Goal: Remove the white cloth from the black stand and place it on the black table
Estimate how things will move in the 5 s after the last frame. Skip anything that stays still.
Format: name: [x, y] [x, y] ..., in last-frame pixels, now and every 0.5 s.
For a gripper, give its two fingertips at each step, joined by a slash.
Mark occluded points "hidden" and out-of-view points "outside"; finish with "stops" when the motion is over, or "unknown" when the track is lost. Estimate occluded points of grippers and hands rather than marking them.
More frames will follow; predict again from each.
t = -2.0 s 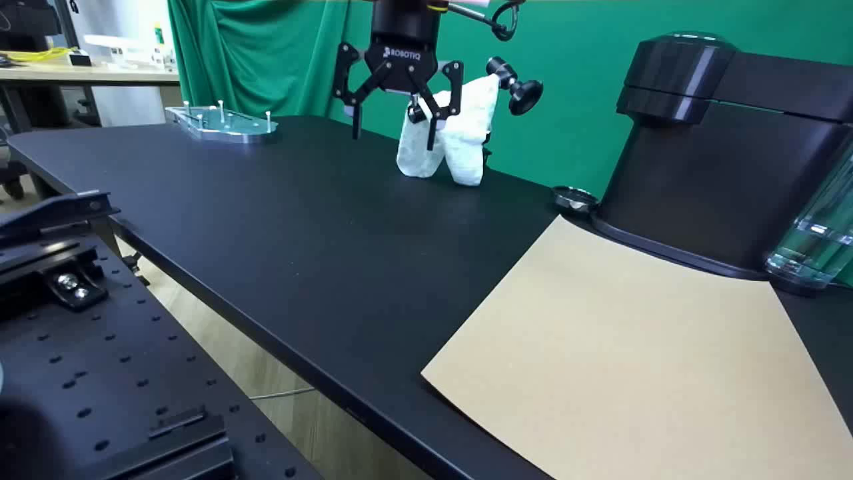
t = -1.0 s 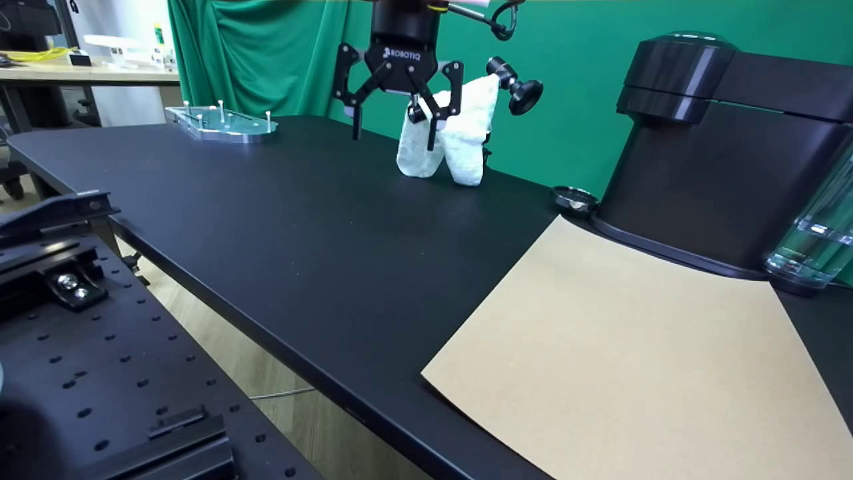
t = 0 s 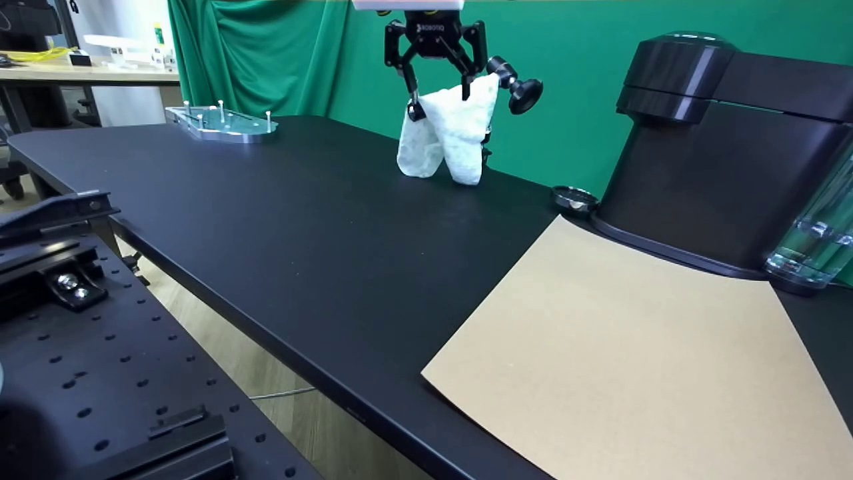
gripper: [464, 98]/[415, 95] [459, 111]/[414, 106] [460, 107]/[414, 104] [462, 91]/[416, 94] [460, 19]/[414, 30] outside/[425, 11] [501, 29]/[456, 38] [500, 30]/[455, 38] [486, 44]/[443, 50] [476, 68]/[436, 66] [474, 86]/[436, 80]

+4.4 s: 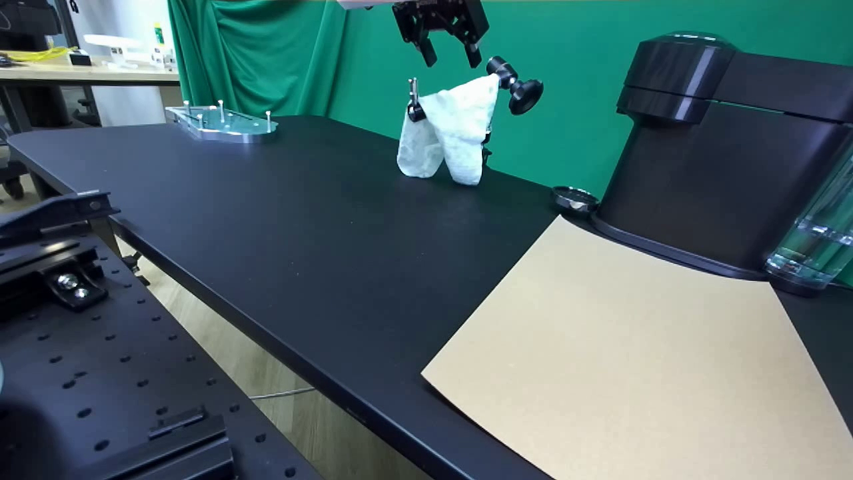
white cloth: [449, 129] [449, 129] [449, 129] [451, 129] [451, 127] [433, 108] [398, 111] [377, 150] [359, 159] [342, 181] [339, 188]
gripper: [475, 64]/[434, 64] [476, 83]/[437, 77] [464, 94]/[439, 88] [458, 98]/[449, 95] [455, 87]/[454, 87] [421, 69]/[420, 69] [375, 64]/[375, 64] [380, 126]/[380, 126] [335, 129]/[334, 129] [371, 96]/[347, 100] [377, 72]/[326, 79]

